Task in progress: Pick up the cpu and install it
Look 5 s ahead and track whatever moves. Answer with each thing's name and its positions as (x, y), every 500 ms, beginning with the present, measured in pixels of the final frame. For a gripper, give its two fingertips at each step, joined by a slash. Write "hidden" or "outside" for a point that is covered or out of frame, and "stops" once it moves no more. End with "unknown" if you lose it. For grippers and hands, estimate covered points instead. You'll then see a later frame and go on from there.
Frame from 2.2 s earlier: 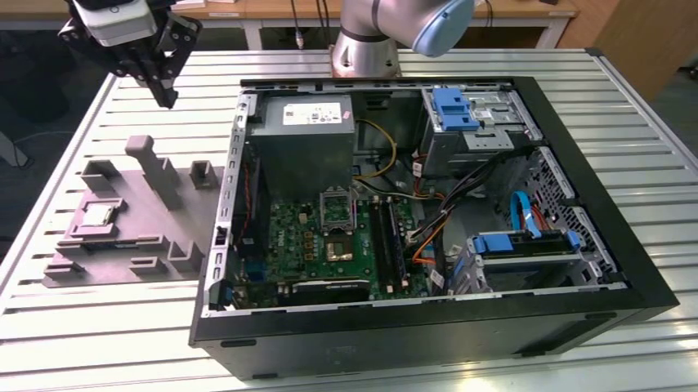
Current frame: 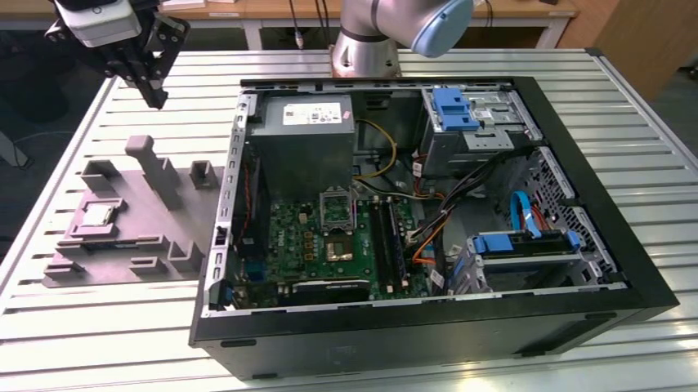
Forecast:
gripper: (160, 109)/(160, 109) (160, 109)/(159, 109) (154, 110)/(153, 110) (147, 110)/(146, 110) (143, 110)/(142, 110) (139, 111)/(139, 111) (137, 111)/(136, 111) (135, 111)/(134, 111) (133, 111)/(133, 111) stops

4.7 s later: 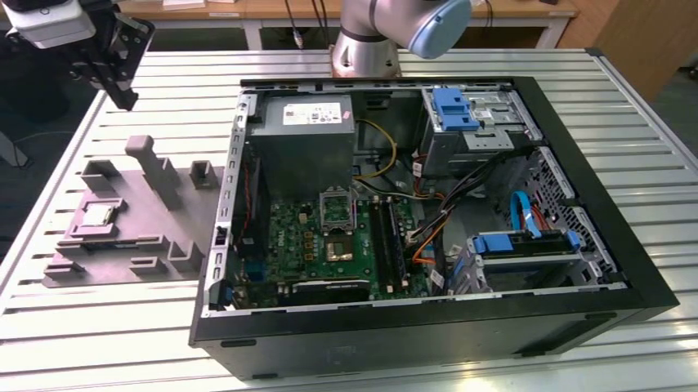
gripper: (130, 111)/(130, 111) (127, 111)/(126, 111) (122, 112)/(122, 112) (118, 112)/(118, 112) (117, 112)/(117, 112) (116, 112)/(116, 112) (115, 112)/(115, 112) (114, 112)/(113, 112) stops

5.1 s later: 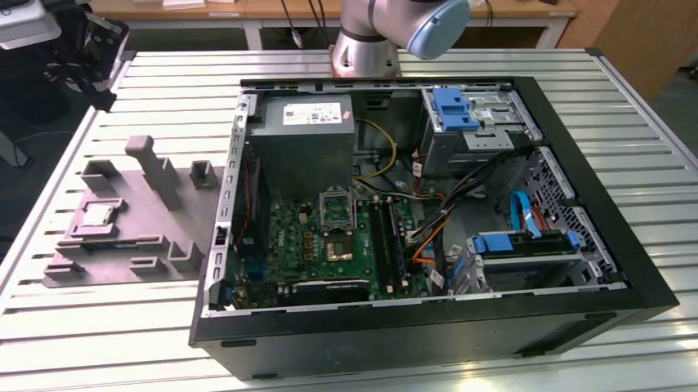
gripper: (108, 113)/(108, 113) (104, 113)/(104, 113) (96, 113)/(95, 113) (83, 114)/(83, 114) (67, 116)/(66, 116) (48, 118)/(48, 118) (30, 120)/(30, 120) (14, 121)/(13, 121) stops

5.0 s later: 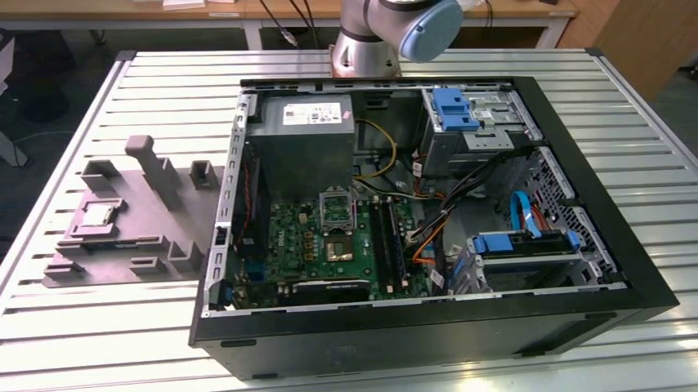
gripper: (12, 121)/(12, 121) (15, 121)/(9, 121) (25, 121)/outside (30, 119)/outside (30, 119)/outside (30, 119)/outside (30, 119)/outside (30, 119)/outside (33, 122)/outside stops

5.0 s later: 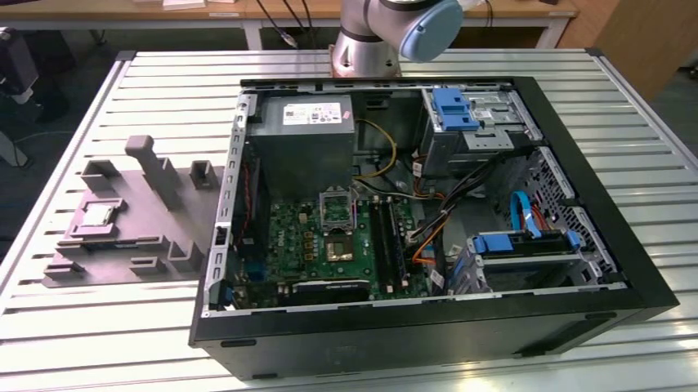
gripper: (36, 126)/outside (36, 126)/outside (36, 126)/outside (41, 130)/(2, 132) (47, 135)/(8, 138) (51, 142)/(13, 144) (51, 144)/(13, 146) (51, 144)/(13, 146) (51, 144)/(13, 146) (56, 142)/(6, 145) (56, 142)/(6, 145)

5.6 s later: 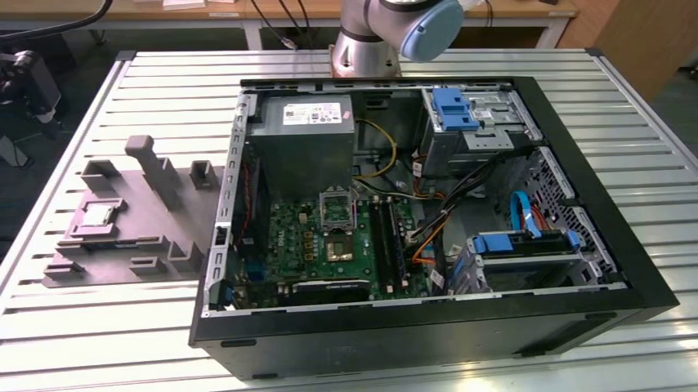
gripper: (56, 143)/(7, 146) (58, 145)/(9, 148) (60, 148)/(11, 151) (61, 149)/(12, 152) (61, 149)/(13, 152) (63, 151)/(14, 155) (67, 156)/(20, 160) (72, 162)/(25, 165) (76, 166)/(30, 169) stops

